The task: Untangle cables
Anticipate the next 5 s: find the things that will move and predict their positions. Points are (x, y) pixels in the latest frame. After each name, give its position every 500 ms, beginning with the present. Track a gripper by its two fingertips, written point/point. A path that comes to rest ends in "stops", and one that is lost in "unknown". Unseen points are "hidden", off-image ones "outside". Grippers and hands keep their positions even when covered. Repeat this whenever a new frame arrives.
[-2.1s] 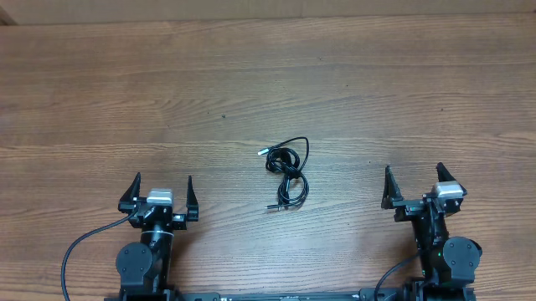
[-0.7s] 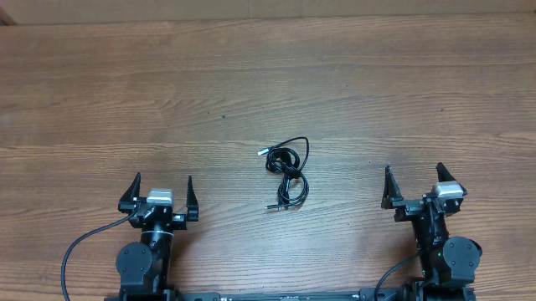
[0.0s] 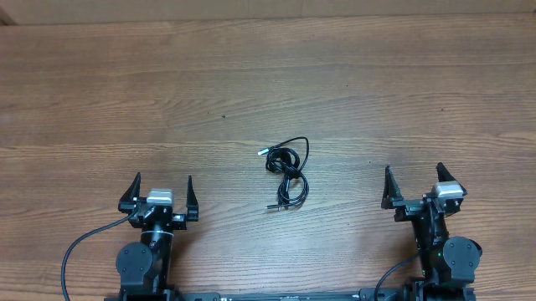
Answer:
robot's left gripper: (142, 175)/(188, 177) (142, 175)/(188, 177) (142, 175)/(189, 178) (133, 177)/(182, 179) (130, 154)/(180, 157) (160, 133)/(207, 142) (233, 148)/(269, 168) (256, 150)/(291, 167) (256, 148)/(294, 152) (261, 150)/(301, 154) (263, 151)/(304, 156)

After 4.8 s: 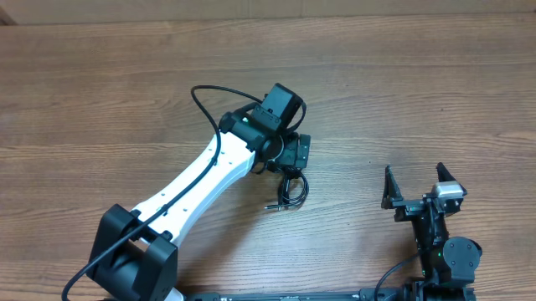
black cable bundle: (287, 173) (287, 173) (291, 175) (296, 177) (295, 176) (286, 169) (278, 162) (279, 172) (294, 184) (316, 176) (332, 158)
robot's left gripper: (261, 150)/(301, 154) (265, 154)/(304, 159) (268, 154)/(306, 159) (281, 158)/(297, 160) (289, 160)/(293, 160) (293, 149)/(295, 150) (292, 131)/(293, 132) (292, 153)/(292, 154) (302, 174)/(303, 175) (328, 167)/(328, 167) (343, 146)/(344, 147)

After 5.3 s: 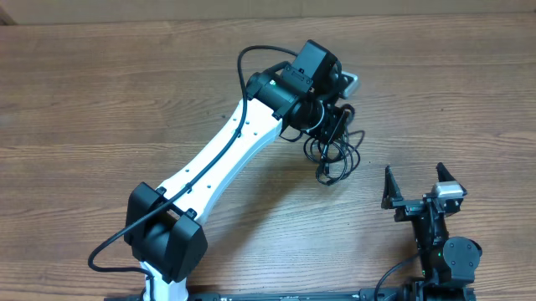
black cable bundle: (335, 146) (335, 139) (344, 143) (353, 147) (357, 154) (361, 162) (304, 162) (284, 162) (296, 163) (324, 164) (333, 166)
robot's left gripper: (339, 130)/(340, 131) (329, 115)/(330, 115) (331, 116)/(332, 115) (344, 127)/(345, 126) (345, 130)/(346, 129) (361, 140)/(362, 139) (307, 135)/(308, 134) (263, 140)/(264, 140) (314, 147)/(314, 147) (331, 154)/(332, 155) (348, 160)/(348, 160)
robot's right gripper: (389, 169)/(435, 165) (381, 171)/(423, 164) (364, 183)/(384, 179) (361, 176)/(379, 182) (364, 175)/(383, 184) (371, 177)/(392, 192) (371, 179)/(392, 194) (365, 174)/(385, 184) (353, 180)/(370, 181) (353, 181)/(369, 181) (356, 178)/(368, 181)

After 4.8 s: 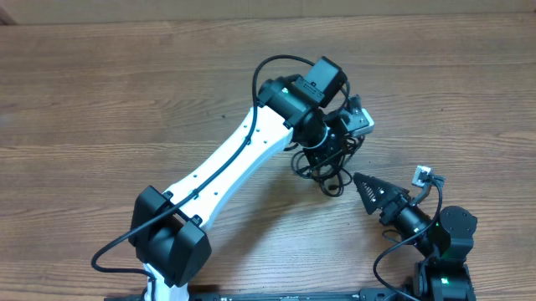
black cable bundle: (327, 164) (341, 169) (345, 175) (347, 176) (347, 174) (343, 167) (357, 155) (358, 150) (332, 158) (307, 166) (303, 169)
robot's left gripper: (338, 158)/(338, 158) (354, 165)/(355, 165) (358, 169)/(358, 169) (361, 171)/(362, 172) (360, 170)/(361, 171) (346, 150)/(346, 150) (361, 128)/(361, 129) (370, 111)/(371, 112) (357, 122)/(358, 123) (331, 142)/(332, 143) (323, 153)/(323, 154)
robot's right gripper: (356, 177)/(369, 180) (358, 177)/(367, 180) (364, 173)/(372, 177) (366, 174)/(371, 176) (369, 177)/(370, 177) (375, 182)/(375, 182) (373, 191)/(373, 191) (369, 190)/(377, 198) (362, 182)/(379, 198) (349, 184)/(361, 180) (344, 192)/(365, 169)

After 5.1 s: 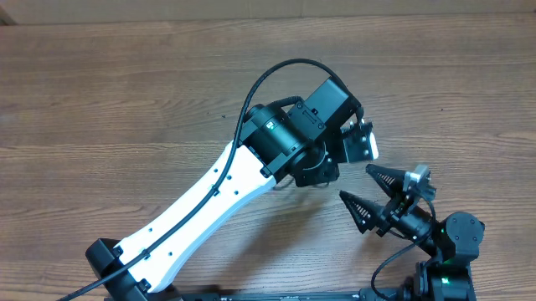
black cable bundle: (303, 170) (303, 183) (308, 184) (316, 190) (325, 193) (326, 191) (326, 188) (324, 186) (322, 186) (323, 193) (323, 202)
robot's left gripper: (325, 160)/(325, 161) (319, 180)/(319, 181) (329, 179)/(329, 180) (341, 187)/(341, 188) (351, 190)/(351, 191) (350, 186)/(350, 186) (346, 180)/(346, 180) (345, 180)/(345, 182) (347, 135)/(342, 185) (301, 113)/(314, 165) (294, 158)/(293, 197)
robot's right gripper: (343, 194)/(366, 167) (346, 188)/(376, 157) (341, 201)/(367, 163) (342, 199)/(364, 166) (348, 192)/(356, 179) (348, 192)/(353, 183) (348, 192)/(354, 181) (353, 184)/(353, 183) (351, 187)/(351, 186) (349, 193)/(349, 192) (344, 211)/(344, 210)

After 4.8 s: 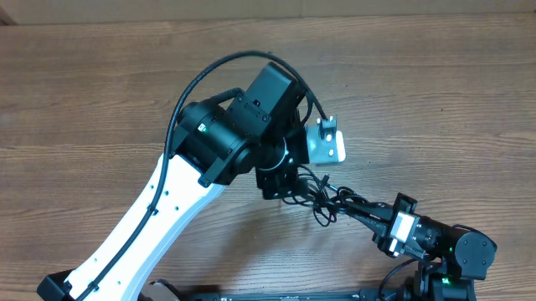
black cable bundle: (323, 197) (322, 209) (324, 217) (332, 217) (332, 217) (329, 213) (326, 210) (325, 203) (324, 197) (323, 205) (322, 207)
robot's left gripper: (297, 141)/(302, 187) (296, 169)/(293, 199) (306, 177)/(300, 212) (306, 201)/(302, 218) (320, 184)/(308, 235) (316, 181)/(310, 212) (305, 192)/(305, 193) (308, 176)/(308, 176) (306, 166)/(306, 167) (290, 149)/(292, 159) (283, 153)/(288, 177)
robot's right gripper: (345, 206)/(345, 205) (342, 219)/(342, 219) (343, 224)/(344, 224) (345, 224)/(345, 224) (345, 223)/(345, 223) (346, 221)/(346, 221) (346, 220)/(346, 219) (348, 213)/(348, 213) (349, 208)/(349, 208) (346, 217)/(346, 217) (345, 219)/(345, 219)

